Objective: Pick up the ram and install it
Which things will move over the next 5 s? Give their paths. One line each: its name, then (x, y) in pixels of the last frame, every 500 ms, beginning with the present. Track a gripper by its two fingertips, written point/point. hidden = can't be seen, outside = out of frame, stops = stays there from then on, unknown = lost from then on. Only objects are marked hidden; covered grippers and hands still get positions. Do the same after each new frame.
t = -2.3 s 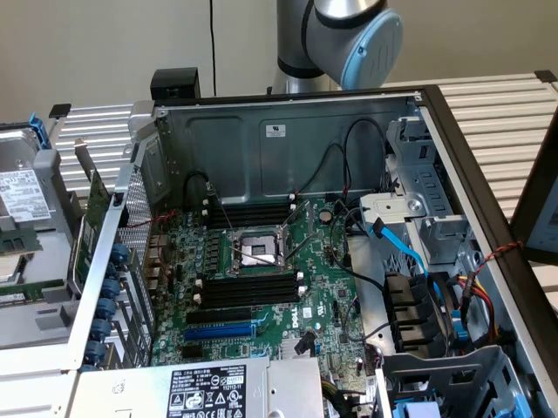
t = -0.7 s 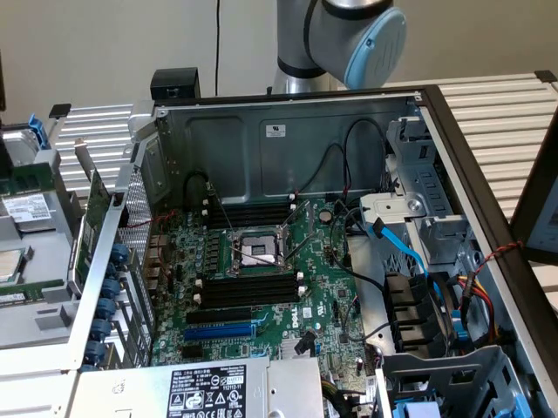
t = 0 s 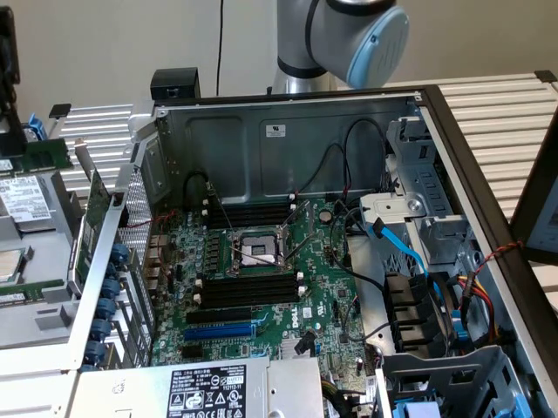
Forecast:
green RAM stick: (14, 159) (26, 149) (44, 146) (65, 143) (85, 140) (108, 137) (130, 134) (152, 132) (174, 130) (190, 128) (201, 125)
black robot gripper: (12, 155)/(14, 151) (31, 145)/(33, 140) (54, 141)/(55, 137) (77, 137)/(78, 133) (99, 134)/(100, 130) (122, 131)/(123, 127) (144, 129)/(145, 124) (167, 127)/(168, 122) (190, 125)/(190, 121) (205, 123)/(205, 119) (216, 120)/(216, 116)

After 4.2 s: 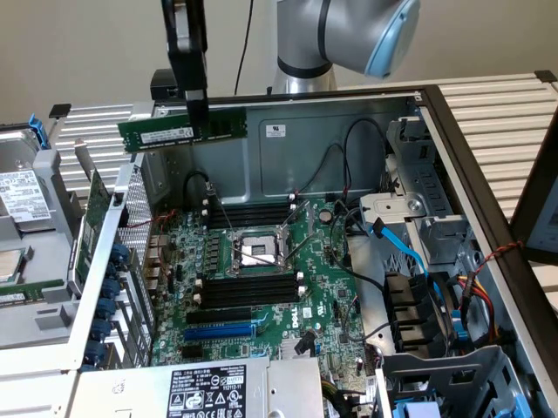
green RAM stick: (183, 130) (194, 127) (205, 124) (214, 123) (224, 122) (230, 125) (233, 128) (235, 130) (236, 131) (236, 133) (236, 137)
black robot gripper: (199, 125)/(199, 120) (210, 122)/(210, 118) (221, 119)/(221, 115) (230, 118)/(230, 114) (240, 118)/(240, 113) (245, 122)/(245, 118) (248, 125)/(248, 120) (249, 127)/(249, 122) (250, 129)/(250, 125) (250, 131)/(250, 127) (251, 136)/(251, 131)

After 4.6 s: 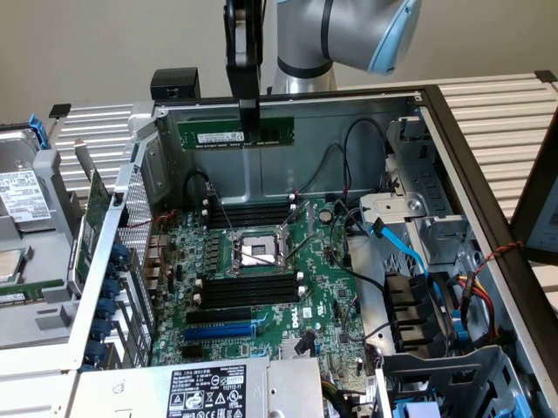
green RAM stick: (236, 133) (236, 138) (237, 144) (237, 149) (237, 154) (238, 158) (239, 161) (240, 165) (241, 171) (241, 179) (241, 184)
black robot gripper: (250, 132)/(250, 127) (251, 137)/(251, 132) (251, 142)/(251, 138) (251, 148)/(251, 143) (252, 153)/(252, 149) (253, 157)/(253, 153) (253, 160)/(253, 156) (254, 163)/(254, 159) (255, 169)/(255, 165) (255, 176)/(255, 172) (255, 182)/(255, 177)

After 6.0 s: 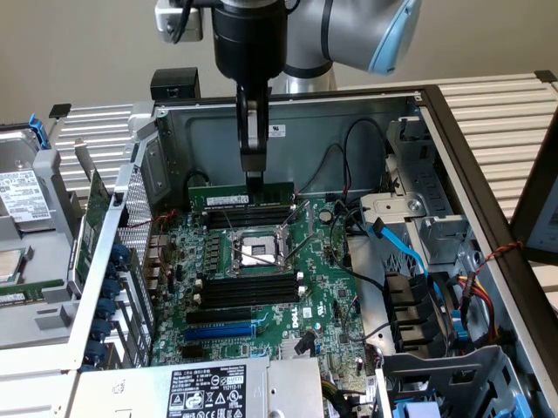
green RAM stick: (242, 197) (242, 204) (243, 210) (244, 224) (245, 235) (246, 242) (246, 247) (247, 252) (247, 255) (248, 259) (248, 261)
black robot gripper: (255, 193)/(255, 189) (255, 201)/(255, 197) (255, 208)/(255, 204) (256, 221)/(256, 217) (258, 233)/(258, 228) (259, 240)/(259, 235) (259, 245)/(259, 241) (260, 250)/(260, 246) (260, 254)/(260, 249) (260, 257)/(260, 253) (260, 259)/(260, 255)

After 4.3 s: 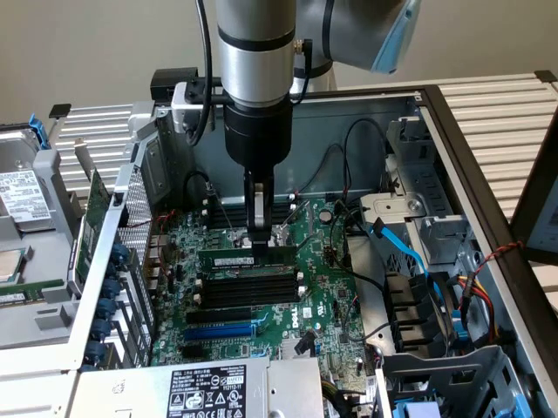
green RAM stick: (248, 258) (248, 260) (248, 262) (248, 265) (249, 267) (249, 269) (249, 271) (249, 273) (249, 275) stops
black robot gripper: (260, 256)/(260, 252) (260, 258)/(260, 254) (260, 261)/(260, 256) (261, 263)/(261, 259) (261, 265)/(261, 261) (261, 267)/(261, 263) (261, 269)/(261, 265) (262, 271)/(262, 267) (262, 273)/(262, 269) stops

